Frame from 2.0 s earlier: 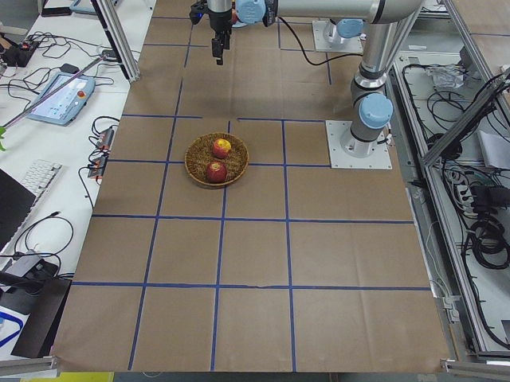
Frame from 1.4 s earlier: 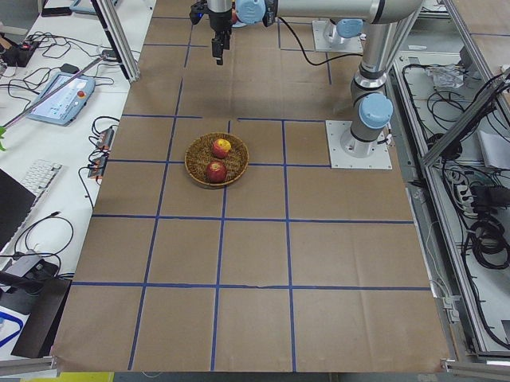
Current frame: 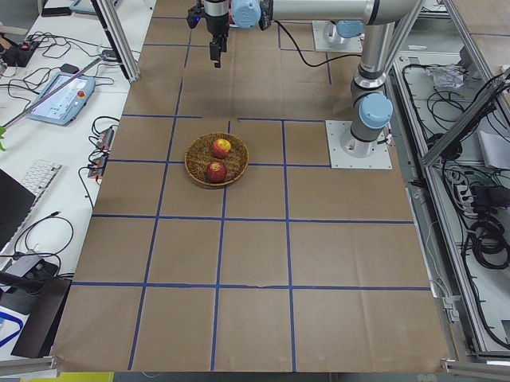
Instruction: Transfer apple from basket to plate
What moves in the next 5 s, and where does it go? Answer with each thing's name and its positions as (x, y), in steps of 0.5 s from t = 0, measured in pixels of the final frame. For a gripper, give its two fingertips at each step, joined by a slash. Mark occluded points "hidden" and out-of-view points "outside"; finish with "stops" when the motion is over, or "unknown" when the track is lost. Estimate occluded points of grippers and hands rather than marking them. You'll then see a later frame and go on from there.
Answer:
red-yellow apple: (222, 148) (222, 148) (222, 148) (222, 148) (222, 148) (222, 148) (221, 146) (219, 142) (217, 137) (219, 113) (222, 76)
robot's left gripper: (219, 67)/(224, 53) (218, 69)/(224, 54) (217, 82)/(223, 67) (213, 115)/(219, 98) (214, 142)/(220, 125) (217, 152)/(222, 135) (219, 157)/(224, 140) (221, 158)/(225, 144) (217, 152)/(220, 141) (213, 117)/(216, 107) (224, 83)/(225, 75)

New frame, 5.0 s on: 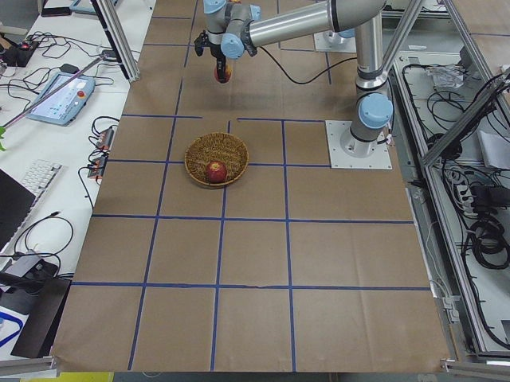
robot's left gripper: (225, 82)/(226, 74) (231, 78)/(232, 70) (230, 83)/(231, 75) (230, 84)/(231, 76) (228, 78)/(229, 65) (223, 61)/(224, 47) (227, 54)/(228, 38) (231, 56)/(234, 40) (236, 59)/(239, 43) stops
robot's right gripper: outside outside outside outside outside outside outside outside outside (230, 13)/(232, 2) (221, 45)/(225, 33)

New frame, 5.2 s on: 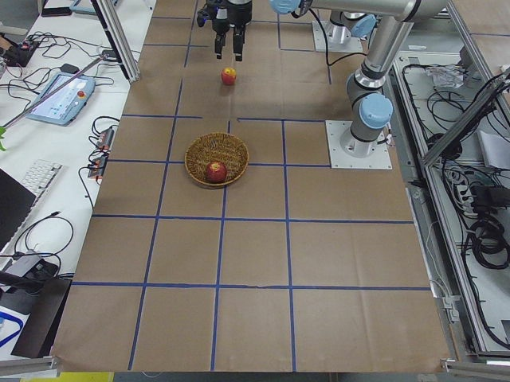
robot's right gripper: (220, 55)/(224, 42) (223, 72)/(226, 60) (228, 78)/(230, 65) (226, 82)/(228, 70) (227, 82)/(228, 75) (220, 52)/(222, 45) (225, 9)/(226, 3) outside (233, 0)/outside (237, 5)/outside (237, 4)/outside

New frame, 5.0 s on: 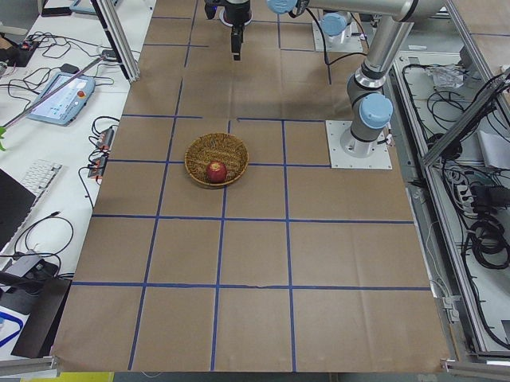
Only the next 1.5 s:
robot's right gripper: (237, 4)/outside outside outside outside

